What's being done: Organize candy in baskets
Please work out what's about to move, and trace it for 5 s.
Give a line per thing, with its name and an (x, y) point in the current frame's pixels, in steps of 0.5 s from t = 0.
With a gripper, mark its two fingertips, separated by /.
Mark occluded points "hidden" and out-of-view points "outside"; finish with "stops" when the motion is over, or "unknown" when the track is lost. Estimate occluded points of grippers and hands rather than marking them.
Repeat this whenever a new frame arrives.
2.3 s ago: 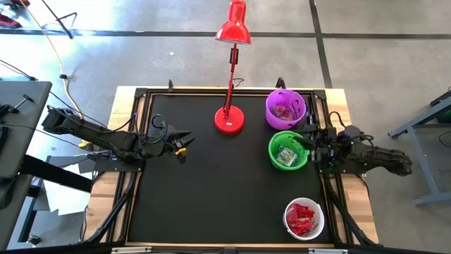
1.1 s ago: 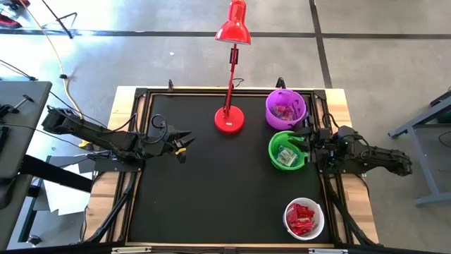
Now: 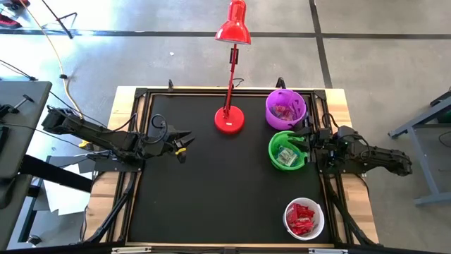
left gripper: (195, 138)/(191, 132) (186, 137)/(183, 131) (182, 135)/(179, 129) (178, 133)/(175, 128) (176, 130)/(174, 125) stops

